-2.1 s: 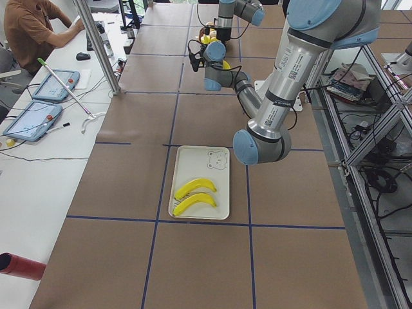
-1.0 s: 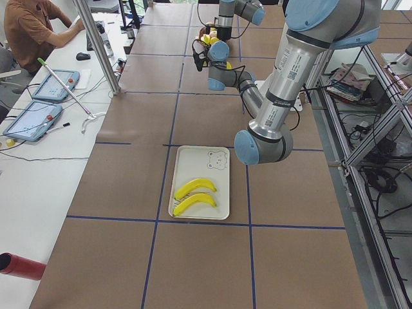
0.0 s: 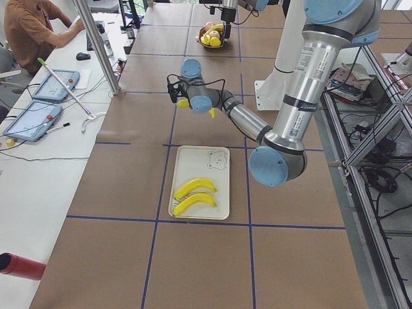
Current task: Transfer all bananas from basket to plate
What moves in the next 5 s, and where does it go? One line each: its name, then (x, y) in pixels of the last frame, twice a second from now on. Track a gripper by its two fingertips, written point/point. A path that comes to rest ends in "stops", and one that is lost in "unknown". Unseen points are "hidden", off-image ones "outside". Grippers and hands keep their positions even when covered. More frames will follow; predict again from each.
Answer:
yellow banana: (196, 106) (197, 129) (199, 153) (200, 172) stops
yellow banana: (216, 28) (216, 28) (216, 28) (216, 28) (216, 28) (216, 28) (216, 28) (216, 28) (216, 28) (214, 27) (209, 20)
robot's left gripper: (191, 109)/(190, 103) (192, 154)/(191, 148) (194, 170)/(191, 162) (193, 164)/(189, 150) (189, 149)/(186, 134) (187, 140)/(183, 125) (187, 137)/(183, 122) stops
robot's right gripper: (223, 45)/(222, 43) (219, 44)/(218, 41) (217, 43)/(217, 39) (215, 36)/(215, 32) (215, 25)/(215, 21) (213, 20)/(216, 18) (215, 23)/(219, 20) (218, 25)/(223, 21) (219, 28)/(224, 24) (220, 29)/(223, 26) (217, 23)/(219, 21)

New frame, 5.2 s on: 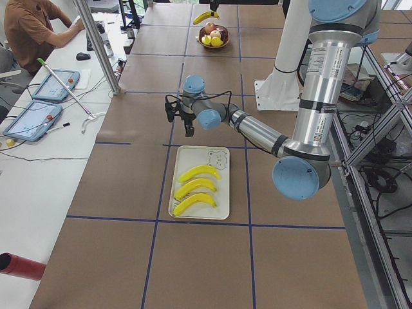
yellow banana: (206, 17) (197, 18) (195, 33) (194, 47) (195, 58) (201, 60) (207, 63) (206, 64) (206, 64) (206, 65) (204, 70)
robot's left gripper: (187, 136)/(184, 121) (187, 127)/(184, 111) (188, 103)/(184, 87) (194, 82)/(187, 66) (198, 75)/(191, 60) (206, 70)/(198, 56) (210, 69)/(202, 55) (208, 72)/(200, 58) (206, 68)/(201, 60) (204, 67)/(201, 62) (202, 69)/(199, 65)
robot's right gripper: (213, 17)/(215, 15) (201, 16)/(202, 15) (194, 29)/(194, 28) (196, 44)/(197, 41) (209, 59)/(210, 56) (215, 63)/(215, 60) (216, 64)/(216, 61) (216, 64)/(216, 61) (216, 64)/(216, 61) (217, 61)/(218, 57) (220, 53)/(220, 49)

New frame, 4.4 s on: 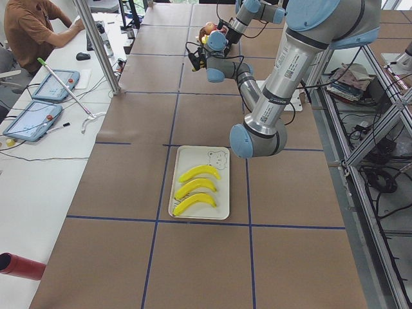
yellow banana: (206, 65) (205, 67) (201, 89) (197, 114) (197, 134) (198, 154) stops
robot's left gripper: (204, 67)/(201, 62) (203, 68)/(200, 63) (199, 83)/(196, 79) (193, 114)/(191, 110) (188, 142)/(187, 137) (190, 153)/(188, 147) (192, 159)/(188, 145) (187, 161)/(184, 145) (177, 185)/(178, 166) (175, 211)/(177, 188) (182, 222)/(186, 198)
robot's right gripper: (217, 62)/(217, 59) (219, 56)/(219, 51) (222, 42)/(223, 39) (218, 38)/(218, 34) (205, 29)/(204, 22) (196, 17)/(195, 10) (195, 10)/(193, 3) (196, 4)/outside (199, 6)/(198, 1) (202, 8)/(202, 3) (205, 7)/(204, 3)

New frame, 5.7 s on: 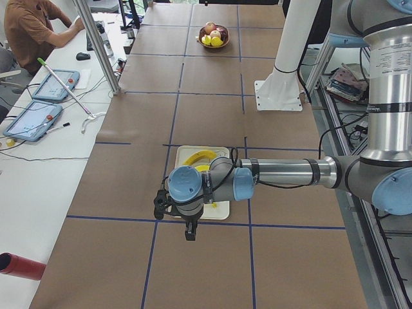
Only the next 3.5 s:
robot's left gripper: (193, 233)/(196, 208) (192, 232)/(194, 207) (191, 231)/(193, 206) (189, 228)/(190, 204) (187, 228)/(189, 203) stops
robot's right gripper: (207, 6)/(207, 2) (206, 0)/outside outside stops

